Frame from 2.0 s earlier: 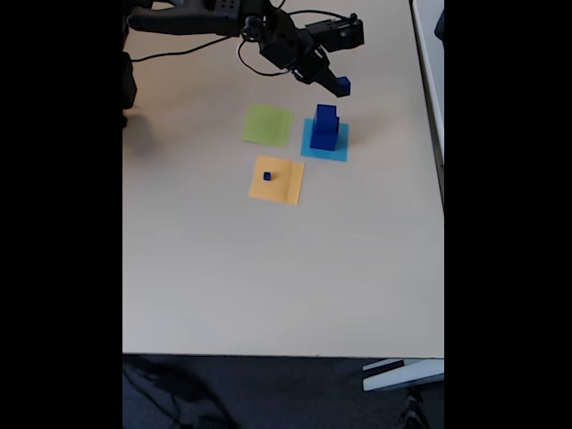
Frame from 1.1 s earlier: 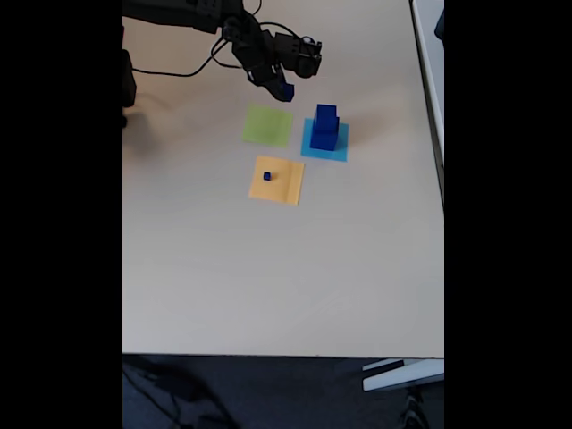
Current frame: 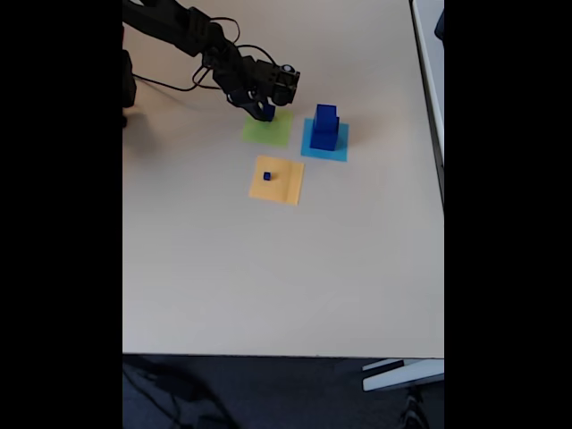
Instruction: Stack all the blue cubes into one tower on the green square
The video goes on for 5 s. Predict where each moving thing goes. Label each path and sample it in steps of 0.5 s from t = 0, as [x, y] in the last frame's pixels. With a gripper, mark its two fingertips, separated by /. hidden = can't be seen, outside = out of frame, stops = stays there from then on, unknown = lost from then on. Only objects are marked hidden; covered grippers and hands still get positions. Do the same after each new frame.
gripper: [270, 111]/[269, 117] [270, 114]/[268, 121] [267, 116]/[265, 124] [267, 116]/[263, 129] [273, 114]/[268, 135] [321, 78]/[326, 104] [330, 76]/[334, 100] [324, 96]/[325, 120] [303, 118]/[302, 139] [289, 133]/[290, 152] [277, 147]/[279, 166]

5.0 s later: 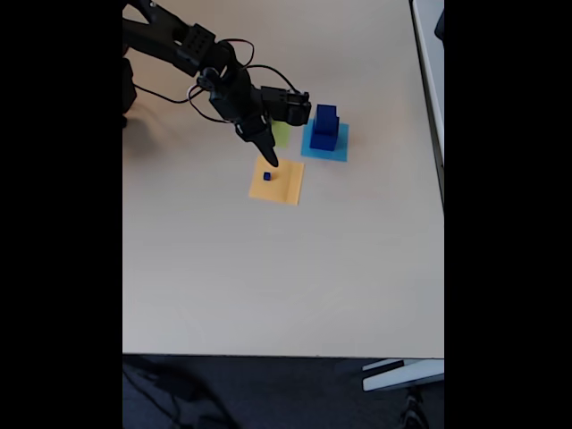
gripper: [277, 147]/[279, 166] [272, 155]/[272, 174] [276, 161]/[276, 179] [267, 165]/[266, 183] [266, 169]/[266, 185] [269, 169]/[269, 186] [271, 170]/[270, 182] [270, 170]/[270, 181] [269, 170]/[269, 178] [269, 170]/[269, 174] [269, 164]/[269, 168]

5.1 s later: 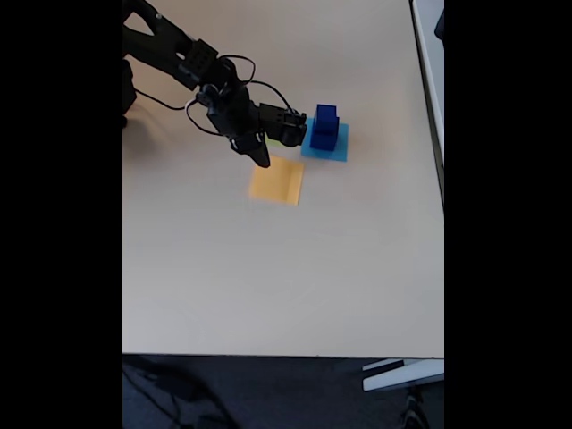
gripper: [271, 161]/[271, 165] [273, 132]/[272, 136] [277, 109]/[276, 114] [272, 101]/[271, 105] [271, 109]/[269, 113] [270, 109]/[268, 113] [270, 110]/[269, 114] [274, 109]/[272, 115] [289, 102]/[286, 124] [303, 98]/[301, 124] [318, 112]/[316, 142]

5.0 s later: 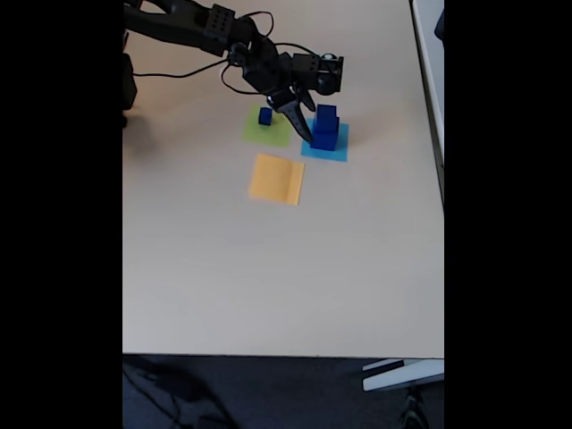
medium blue cube: [326, 118] [326, 118] [326, 118] [326, 118] [326, 118] [326, 118] [326, 117] [327, 114] [326, 114] [321, 120] [317, 129]
gripper: [318, 112]/[316, 142] [323, 100]/[321, 130] [334, 88]/[333, 124] [335, 91]/[334, 125] [328, 103]/[326, 136] [328, 106]/[327, 136] [327, 110]/[326, 128] [324, 111]/[323, 124] [322, 113]/[321, 124] [315, 119]/[314, 131] [312, 128]/[311, 140]

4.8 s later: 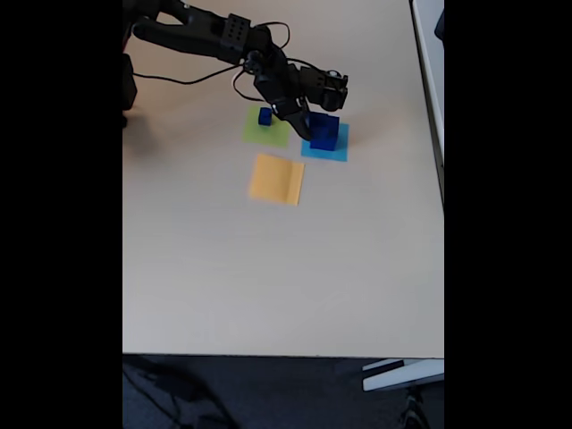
medium blue cube: [318, 126] [316, 133] [300, 142] [289, 150] [283, 157] [284, 163] [278, 169] [277, 171] stops
gripper: [314, 123]/[313, 135] [310, 130]/[309, 142] [294, 135]/[291, 147] [287, 150]/[284, 162] [282, 157]/[278, 168] [283, 159]/[279, 171] [276, 167]/[272, 179] [276, 167]/[272, 178] [275, 167]/[270, 179] [275, 168]/[270, 180] [275, 168]/[267, 188]

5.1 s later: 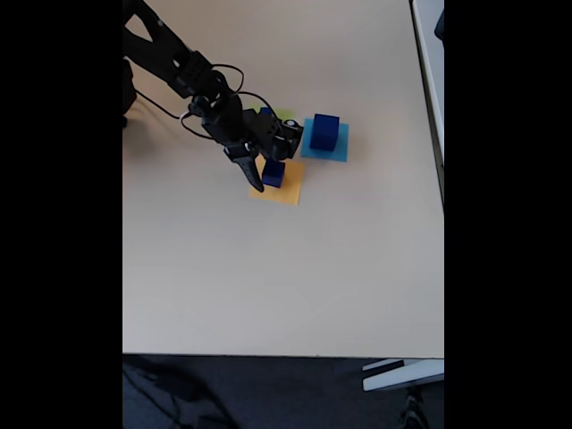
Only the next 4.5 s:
gripper: [275, 168]/[266, 191] [276, 159]/[266, 189] [282, 154]/[273, 188] [323, 117]/[324, 149] [323, 69]/[331, 100] [300, 65]/[307, 103] [292, 74]/[298, 106] [283, 78]/[286, 107] [274, 90]/[276, 118] [274, 93]/[275, 119]

